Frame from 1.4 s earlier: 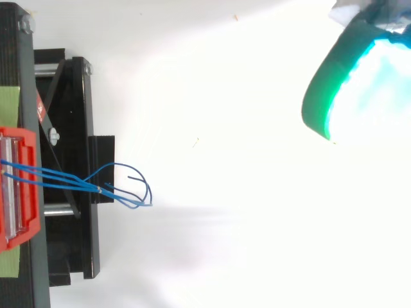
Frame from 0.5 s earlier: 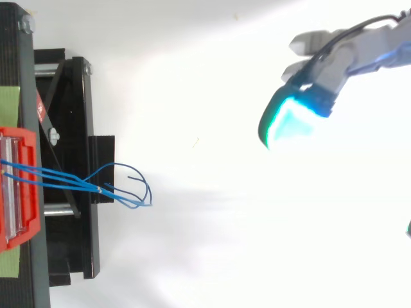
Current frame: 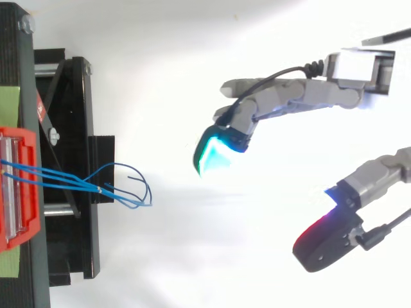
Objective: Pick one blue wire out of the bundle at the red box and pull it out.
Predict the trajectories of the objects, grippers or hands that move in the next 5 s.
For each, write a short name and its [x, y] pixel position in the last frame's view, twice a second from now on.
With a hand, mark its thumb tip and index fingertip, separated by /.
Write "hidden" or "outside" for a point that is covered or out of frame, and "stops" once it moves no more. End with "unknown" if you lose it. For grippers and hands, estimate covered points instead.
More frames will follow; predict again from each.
blue wire: [83, 180] [83, 180] [83, 180] [83, 180] [83, 181] [84, 185] [84, 182] [85, 174] [85, 168] stops
blue wire with yellow mark: [83, 184] [83, 184] [83, 184] [83, 184] [83, 186] [83, 188] [84, 186] [84, 178] [85, 172] [86, 173] [87, 177]
blue wire with yellow mark: [95, 187] [95, 187] [95, 187] [95, 187] [95, 189] [94, 194] [95, 191] [95, 182] [95, 176] [96, 177] [97, 180]
robot hand with glowing fingertips: [297, 247]/[213, 173] [245, 238]/[178, 176] [194, 229]/[143, 179] [148, 224]/[112, 184] [128, 236]/[98, 195] [120, 243]/[94, 207] [106, 231]/[87, 205] [103, 215]/[86, 195] [102, 202]/[90, 188] [107, 201]/[91, 190] [110, 203]/[91, 193]

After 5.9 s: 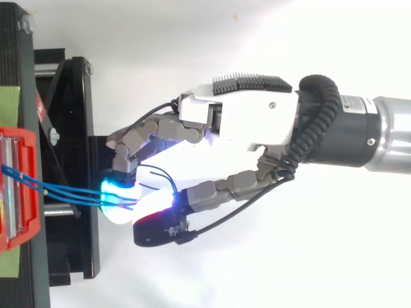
blue wire: [100, 190] [112, 187] [120, 173] [122, 169] [123, 167] [123, 163] [124, 163] [125, 164] [126, 159] [129, 155] [131, 154]
blue wire with yellow mark: [98, 198] [111, 196] [119, 183] [120, 180] [122, 178] [122, 174] [123, 174] [124, 175] [125, 170] [128, 168] [131, 171]
blue wire with yellow mark: [108, 201] [120, 198] [128, 185] [129, 182] [131, 180] [131, 176] [132, 176] [133, 177] [133, 172] [135, 170] [138, 175]
robot hand with glowing fingertips: [135, 225]/[118, 216] [159, 221]/[144, 213] [171, 208]/[162, 198] [179, 210]/[166, 194] [171, 201]/[167, 191] [169, 194]/[168, 187] [174, 199]/[169, 188] [179, 204]/[170, 188] [173, 194]/[171, 182] [170, 187]/[170, 178] [177, 192]/[169, 182]

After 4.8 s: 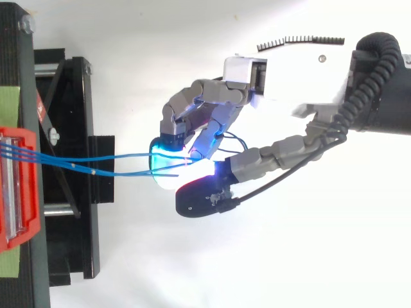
blue wire with yellow mark: [131, 172] [130, 169] [130, 167] [131, 167] [133, 171] [132, 167] [132, 167] [132, 171] [132, 178] [116, 183] [88, 183]
blue wire with yellow mark: [138, 174] [137, 176] [137, 178] [137, 179] [137, 193] [97, 198] [106, 203] [104, 204] [101, 200] [103, 199] [105, 198]
robot hand with glowing fingertips: [178, 193]/[169, 182] [177, 191]/[169, 182] [176, 190]/[169, 180] [178, 191]/[171, 178] [197, 217]/[170, 183] [179, 199]/[172, 179] [174, 186]/[172, 176] [170, 181]/[172, 175] [178, 187]/[172, 178] [182, 194]/[173, 180] [171, 187]/[173, 176]

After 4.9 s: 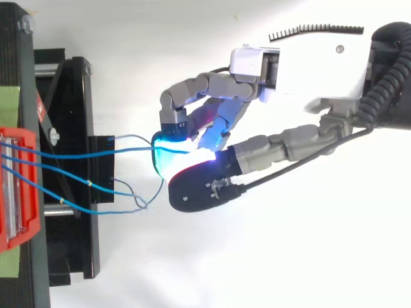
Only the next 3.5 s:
blue wire: [133, 150] [133, 148] [132, 137] [129, 124] [129, 126] [131, 131] [136, 137] [140, 142]
blue wire with yellow mark: [107, 198] [97, 201] [98, 200] stops
robot hand with glowing fingertips: [170, 187]/[173, 176] [173, 190]/[173, 176] [174, 176]/[173, 162] [169, 146]/[170, 130] [165, 143]/[164, 132] [162, 148]/[160, 141] [167, 154]/[167, 150] [172, 160]/[173, 159]

